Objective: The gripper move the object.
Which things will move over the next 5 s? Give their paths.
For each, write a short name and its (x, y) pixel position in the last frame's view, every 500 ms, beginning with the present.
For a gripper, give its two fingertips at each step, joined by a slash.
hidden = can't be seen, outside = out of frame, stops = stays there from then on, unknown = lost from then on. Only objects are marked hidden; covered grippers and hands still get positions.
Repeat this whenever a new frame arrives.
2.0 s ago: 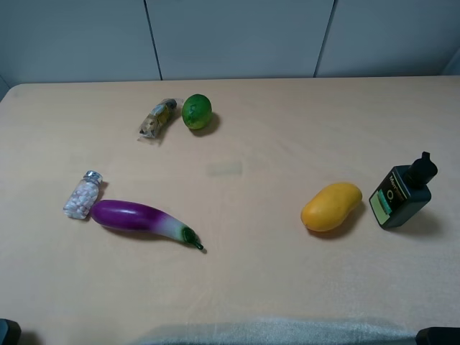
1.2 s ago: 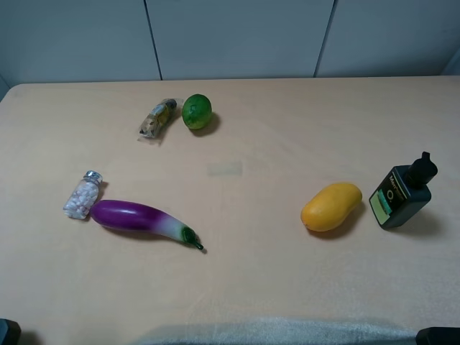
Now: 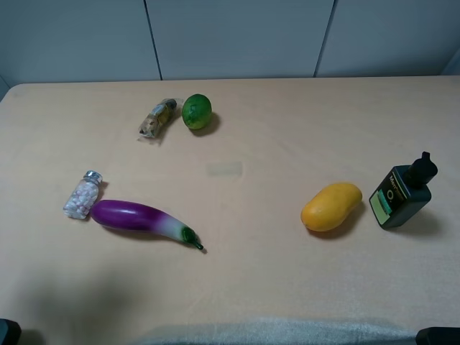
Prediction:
purple eggplant: (142, 219) (142, 219) (142, 219) (142, 219) (142, 219) (142, 219) (144, 219) (147, 217) (148, 215) (149, 214) (150, 211)
black robot gripper: outside (17, 163)/(2, 139) (54, 183)/(47, 155) (72, 200)/(70, 170) (80, 207)/(80, 178) (92, 216)/(96, 189) (108, 222)/(115, 196) (132, 230)/(140, 203) (139, 231)/(146, 203) (142, 230)/(149, 202) (146, 228)/(152, 201)

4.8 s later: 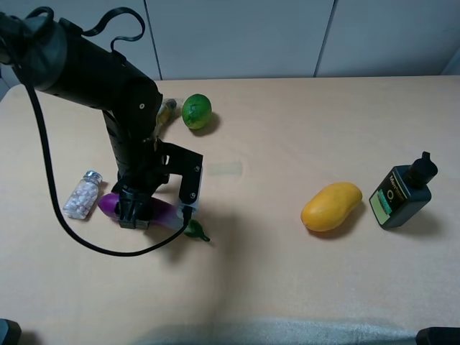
purple eggplant: (149, 212) (151, 210) (151, 208) (167, 180) (203, 114) (228, 69) (228, 95) (228, 115) (229, 129) (231, 131) (232, 132)
black robot gripper: (145, 229)/(152, 201) (147, 225)/(154, 200) (150, 223)/(154, 198) (174, 195)/(165, 171) (211, 128)/(188, 113) (243, 76)/(215, 66) (240, 103)/(213, 94) (237, 123)/(212, 114) (237, 134)/(214, 125) (239, 139)/(216, 128) (241, 140)/(215, 128)

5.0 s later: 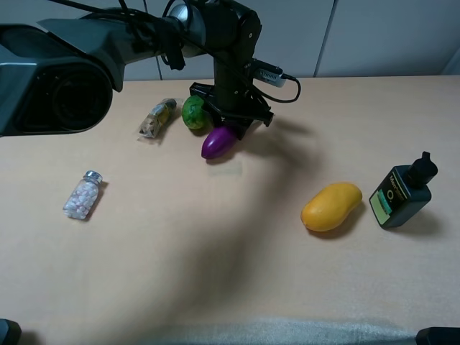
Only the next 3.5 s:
black robot gripper: (241, 140)/(215, 128) (239, 105)/(206, 90) (237, 70)/(197, 53) (146, 71)/(94, 53) (65, 78)/(4, 61) outside outside outside

